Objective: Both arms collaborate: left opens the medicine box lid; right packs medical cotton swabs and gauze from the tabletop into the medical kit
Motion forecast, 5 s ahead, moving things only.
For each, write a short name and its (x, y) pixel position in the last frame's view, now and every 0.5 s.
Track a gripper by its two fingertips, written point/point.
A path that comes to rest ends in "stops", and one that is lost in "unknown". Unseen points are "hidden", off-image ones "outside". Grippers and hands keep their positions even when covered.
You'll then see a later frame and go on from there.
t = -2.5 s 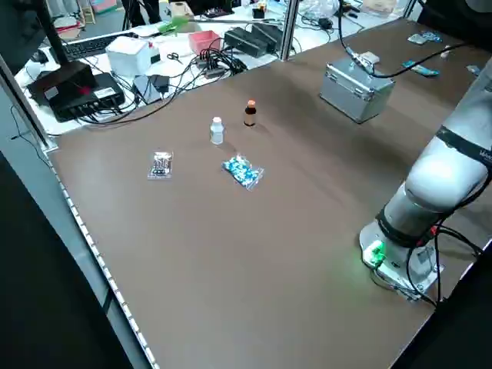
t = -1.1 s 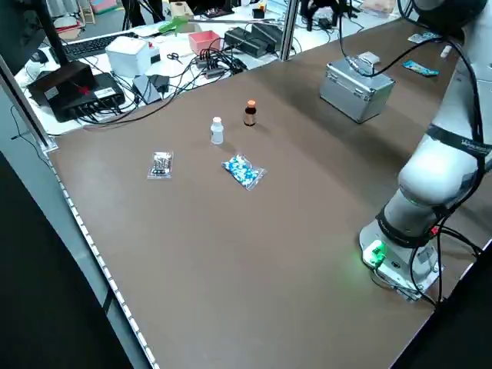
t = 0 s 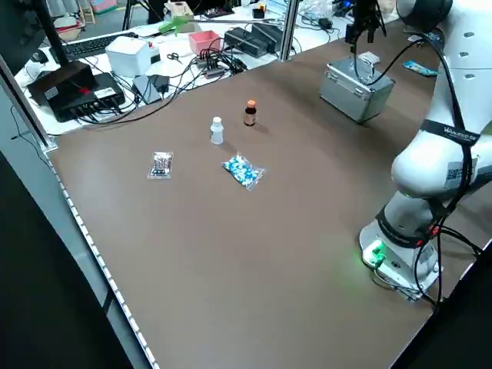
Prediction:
left gripper: (353, 52)/(371, 43) (357, 60)/(372, 50) (357, 64)/(372, 55) (357, 67)/(371, 59) (359, 67)/(368, 62) (361, 67)/(365, 64) stops

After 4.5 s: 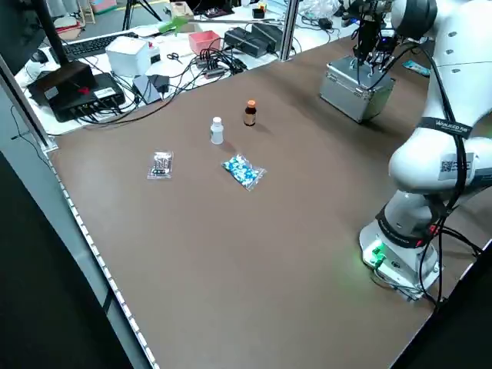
left gripper: (360, 66)/(364, 63) (358, 65)/(363, 62) (356, 61)/(361, 58) (353, 58)/(358, 55) (350, 57)/(355, 54) (347, 58)/(352, 55) (342, 59)/(348, 55) (329, 60)/(337, 56) (316, 53)/(328, 48) (303, 45)/(320, 39) (291, 37)/(311, 29)

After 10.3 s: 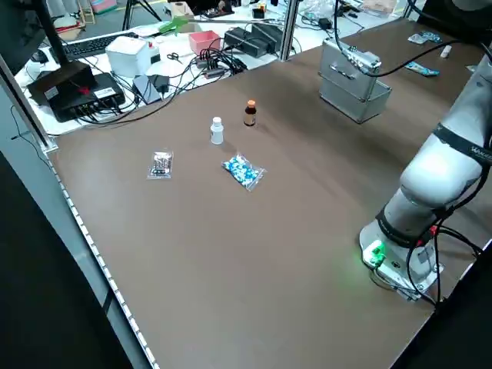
blue cotton swab packet: (421, 69) (421, 69) (421, 69) (421, 69) (421, 69) (421, 69) (420, 69) (417, 67) (414, 65) (402, 56) (391, 47)
right gripper: outside outside outside outside outside outside (418, 71)/(425, 66) (415, 70)/(420, 67) (411, 70)/(414, 68) (399, 61)/(402, 59) (387, 52)/(391, 50)

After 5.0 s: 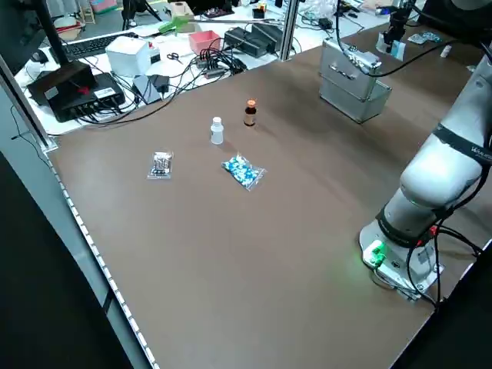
blue cotton swab packet: (391, 47) (382, 53) (373, 60) (366, 65) hidden hidden hidden hidden hidden hidden hidden
right gripper: (387, 52)/(391, 50) (379, 57)/(382, 55) (370, 63)/(373, 61) (364, 66)/(368, 65) (365, 61)/(377, 62) (369, 53)/(381, 53) (373, 45)/(385, 44) (371, 47)/(382, 46) (366, 55)/(377, 56) (365, 56)/(373, 58) (365, 54)/(370, 56)

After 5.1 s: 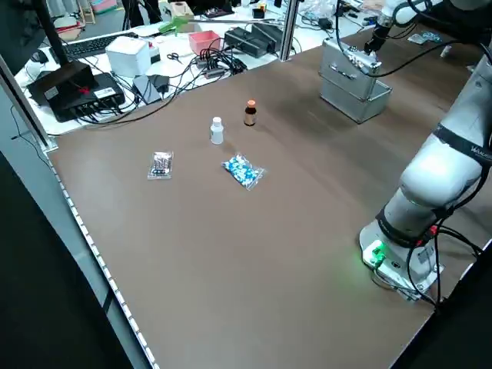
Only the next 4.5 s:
white gauze packet: (368, 57) (365, 52) (361, 46) hidden hidden hidden hidden hidden hidden hidden
right gripper: (365, 54)/(370, 55) (362, 50)/(366, 51) (358, 47)/(362, 46) (357, 57)/(366, 58) outside outside outside outside outside outside

